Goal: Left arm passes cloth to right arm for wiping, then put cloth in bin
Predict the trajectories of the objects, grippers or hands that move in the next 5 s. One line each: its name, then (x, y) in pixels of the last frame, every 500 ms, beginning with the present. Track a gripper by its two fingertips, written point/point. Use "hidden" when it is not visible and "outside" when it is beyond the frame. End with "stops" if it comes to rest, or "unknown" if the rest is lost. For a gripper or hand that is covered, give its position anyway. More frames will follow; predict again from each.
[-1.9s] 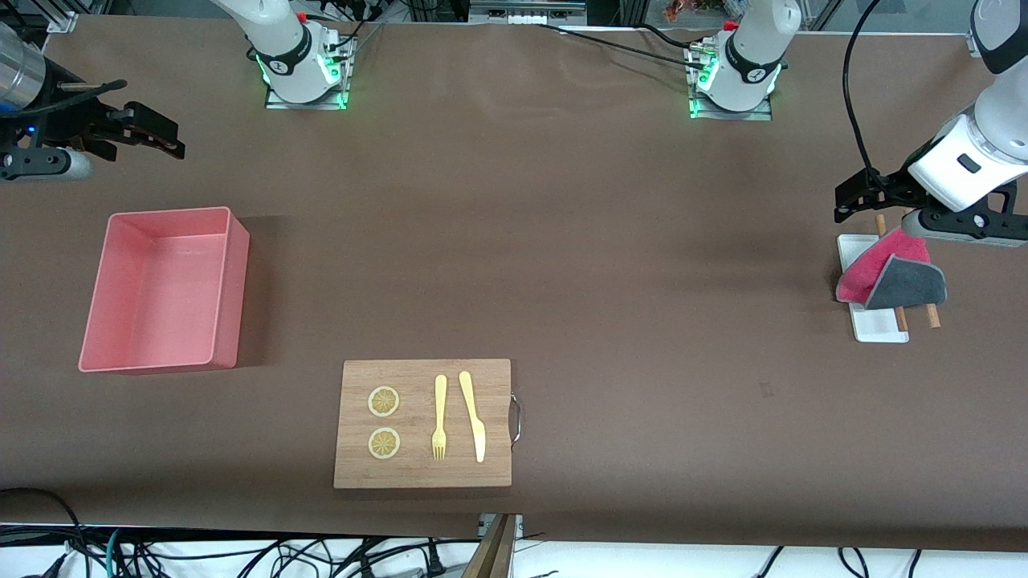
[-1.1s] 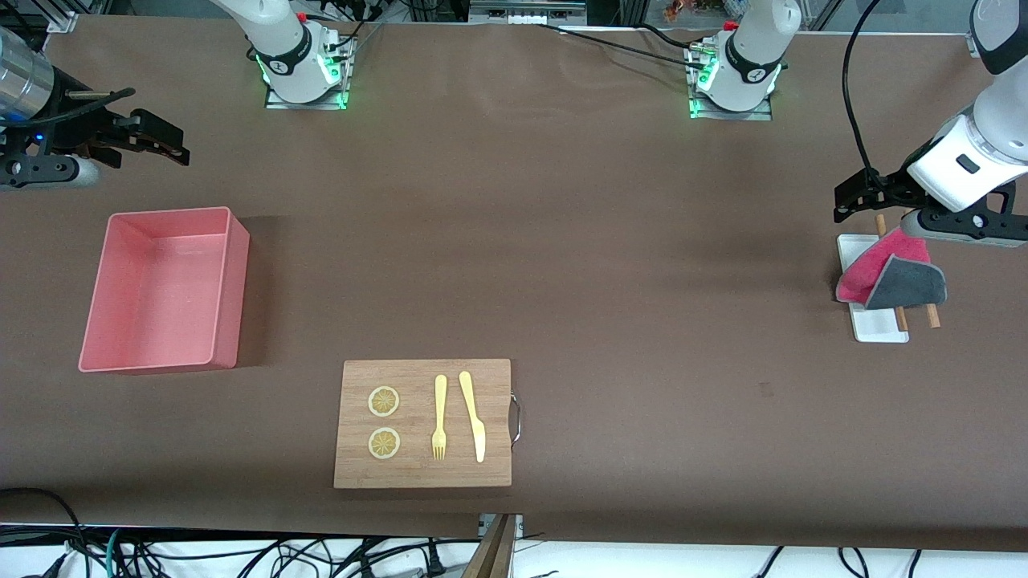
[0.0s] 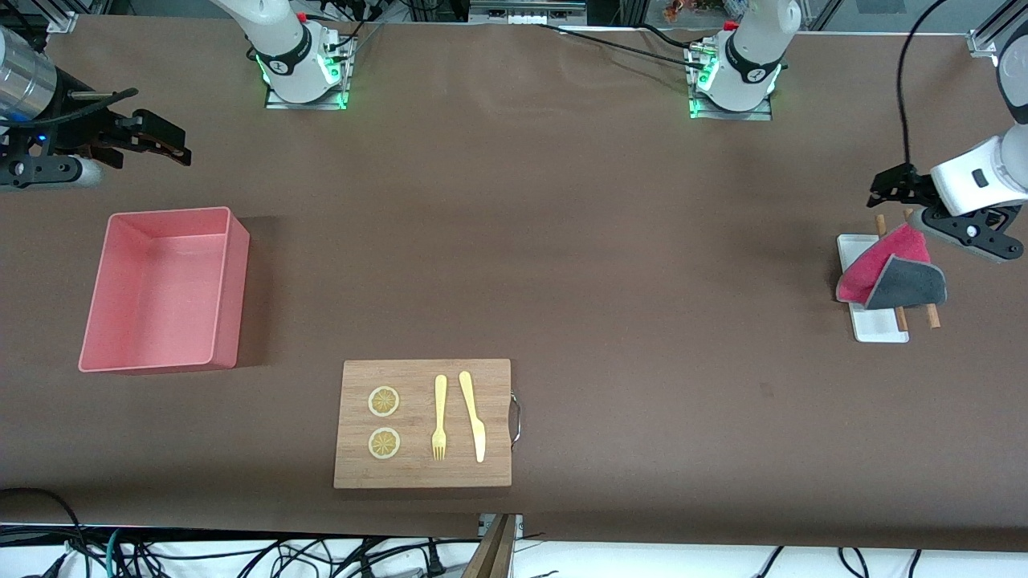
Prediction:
pink and grey cloth: (891, 273) (891, 273) (891, 273) (890, 267) (888, 261) (888, 260) (890, 260) (850, 259) (798, 258) (746, 257) (645, 242)
robot's left gripper: (877, 202)/(930, 226) (918, 191)/(950, 232) (919, 208)/(937, 250) (915, 212)/(928, 247) (922, 227)/(923, 230) (922, 228)/(922, 228) (929, 230)/(929, 230) (948, 238)/(948, 238) (939, 254)/(939, 254) (801, 246)/(802, 246) (662, 224)/(663, 225)
robot's right gripper: (123, 162)/(186, 160) (129, 172)/(191, 169) (130, 173)/(193, 166) (118, 167)/(183, 155) (171, 210)/(225, 180) (222, 237)/(256, 191) (257, 264)/(270, 210) (292, 260)/(291, 205) (322, 258)/(314, 206) (355, 252)/(344, 201) (399, 247)/(389, 196)

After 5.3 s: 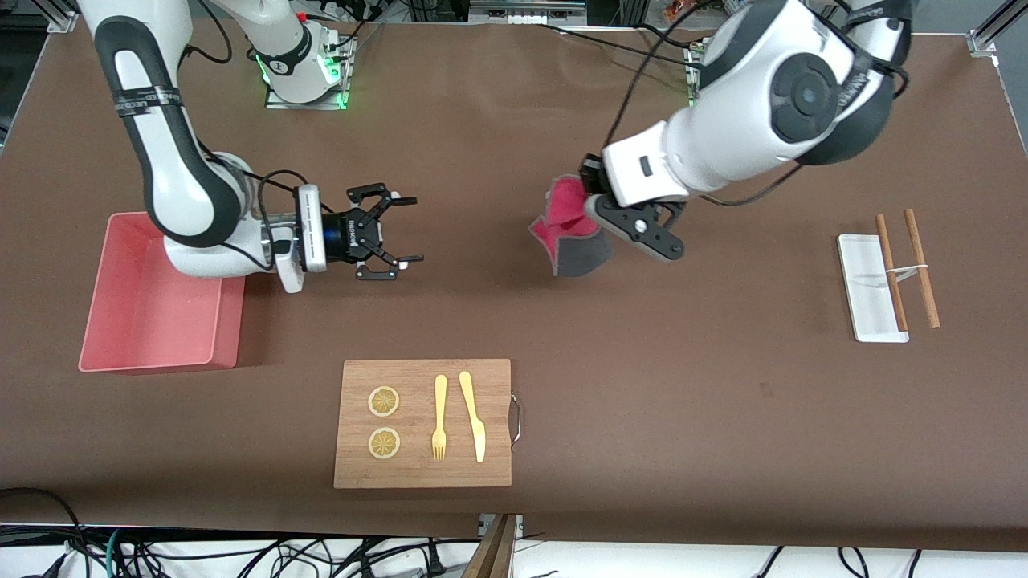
pink and grey cloth: (570, 230) (490, 225) (472, 230) (471, 232) (448, 249) (386, 245) (334, 242) (296, 242) (292, 248) (295, 258) (302, 276)
robot's left gripper: (589, 202)/(590, 202) (483, 188)/(484, 188) (466, 194)/(467, 194) (467, 194)/(467, 194) (458, 195)/(488, 199) (547, 215)/(607, 219) (699, 246)/(763, 255) (824, 239)/(885, 249) (835, 213)/(899, 224) stops
robot's right gripper: (425, 254)/(419, 201) (469, 254)/(467, 199) (484, 253)/(484, 205) (485, 238)/(485, 233) (460, 254)/(460, 252) (380, 253)/(380, 252) (336, 231)/(337, 230) (295, 230)/(296, 229) (279, 242)/(280, 242) (294, 256)/(295, 256) (302, 281)/(303, 281)

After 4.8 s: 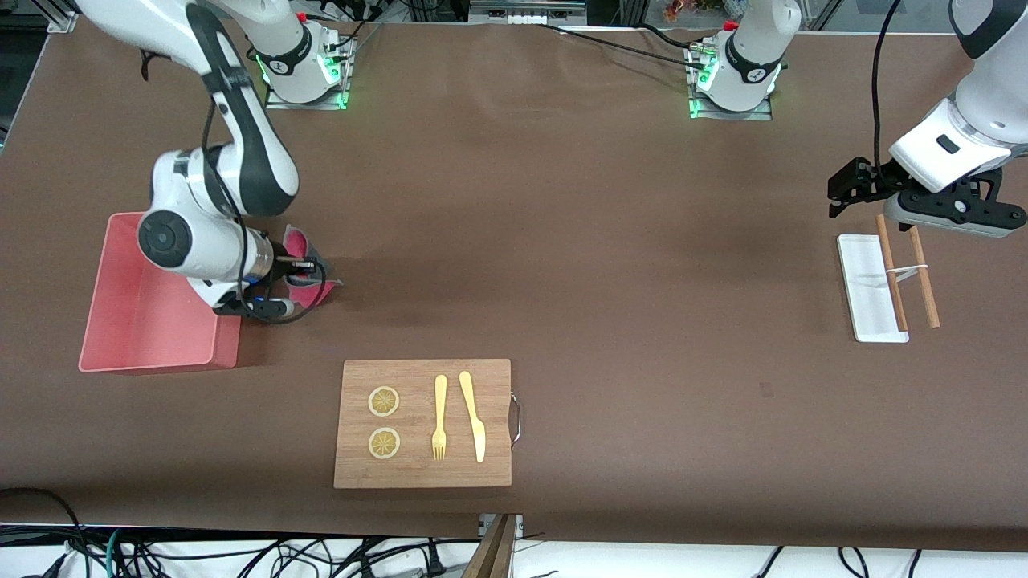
pink and grey cloth: (304, 270) (299, 283) (321, 287) (394, 284) (427, 286) (414, 293) (395, 299) (318, 298) (252, 286) (177, 262) (150, 261)
robot's right gripper: (303, 272)/(304, 272) (296, 285)/(297, 285) (321, 287)/(322, 287) (400, 280)/(401, 280) (467, 279)/(468, 280) (449, 289)/(449, 289) (391, 301)/(392, 301) (301, 298)/(302, 298) (265, 286)/(266, 286) (174, 261)/(175, 261) (139, 260)/(142, 260)

